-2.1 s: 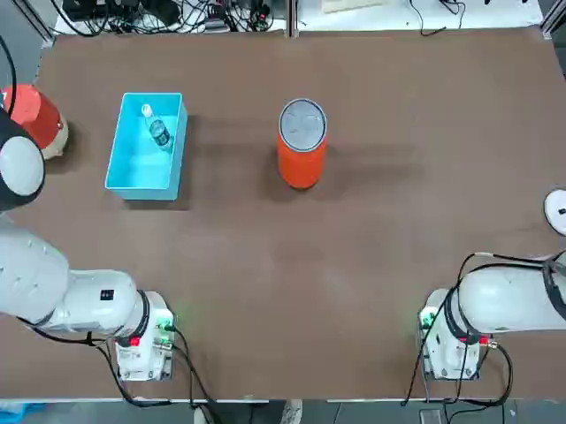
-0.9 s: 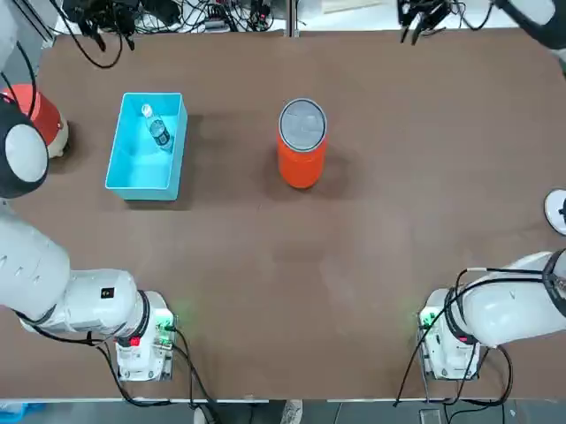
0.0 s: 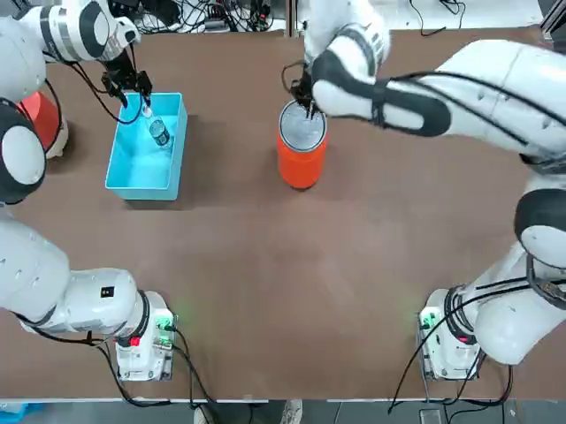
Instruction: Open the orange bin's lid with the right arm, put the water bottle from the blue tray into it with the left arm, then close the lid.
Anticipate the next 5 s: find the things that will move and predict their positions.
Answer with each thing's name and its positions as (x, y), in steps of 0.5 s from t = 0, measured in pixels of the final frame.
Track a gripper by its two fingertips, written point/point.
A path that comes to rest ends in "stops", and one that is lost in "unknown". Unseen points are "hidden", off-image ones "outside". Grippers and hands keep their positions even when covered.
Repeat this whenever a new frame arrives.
clear water bottle: (157, 128) (157, 128) (157, 128) (157, 121) (148, 106) (155, 91) (190, 82) (225, 72) (257, 82) (287, 105) (291, 118)
round grey bin lid: (302, 125) (302, 125) (302, 125) (302, 125) (303, 124) (304, 123) (307, 120) (309, 117) stops
left gripper: (126, 107)/(149, 105) (134, 117)/(154, 117) (141, 117)/(151, 116) (140, 107)/(150, 105) (131, 92)/(141, 90) (138, 78)/(149, 75) (173, 67)/(185, 62) (209, 56)/(221, 50) (242, 67)/(254, 59) (274, 91)/(286, 83) (282, 104)/(294, 97)
right gripper: (308, 117)/(312, 119) (296, 127)/(300, 129) (292, 125)/(295, 126) (292, 125)/(295, 127) (291, 125)/(294, 127) (299, 114)/(302, 116) (320, 89)/(323, 90) (341, 63)/(344, 64) (360, 47)/(363, 48) (378, 38)/(380, 39) (380, 38)/(383, 39)

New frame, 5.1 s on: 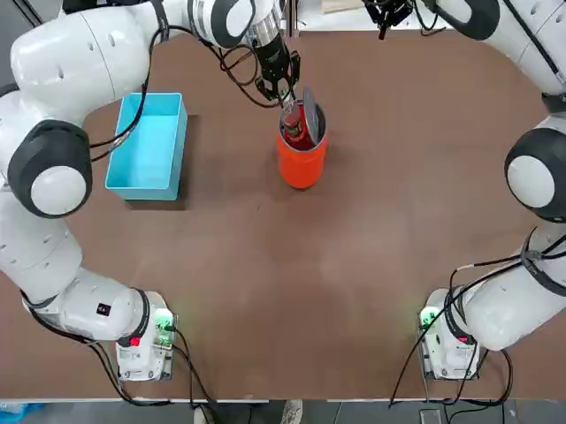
clear water bottle: (291, 120) (295, 135) (296, 141) (296, 141) (296, 141) (296, 141) hidden hidden hidden hidden hidden
round grey bin lid: (310, 116) (310, 116) (310, 116) (311, 116) (310, 118) (305, 122) stops
left gripper: (282, 106)/(294, 99) (263, 87)/(286, 71) (218, 60)/(246, 44) (160, 42)/(189, 31) (122, 34)/(151, 25) (118, 33)/(145, 24) stops
right gripper: (380, 39)/(383, 40) (373, 43)/(376, 44) (345, 65)/(347, 66) (323, 90)/(326, 90) (310, 106)/(313, 107) (300, 116)/(304, 117) (296, 123)/(299, 124) (294, 126)/(298, 127) (320, 103)/(324, 104) (346, 80)/(349, 81) (372, 57)/(375, 57)

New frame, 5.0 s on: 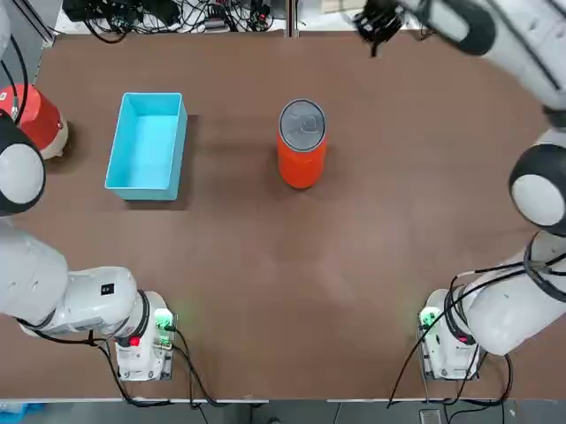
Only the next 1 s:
right gripper: (372, 57)/(375, 57) (446, 24)/(449, 25) (486, 16)/(492, 16)

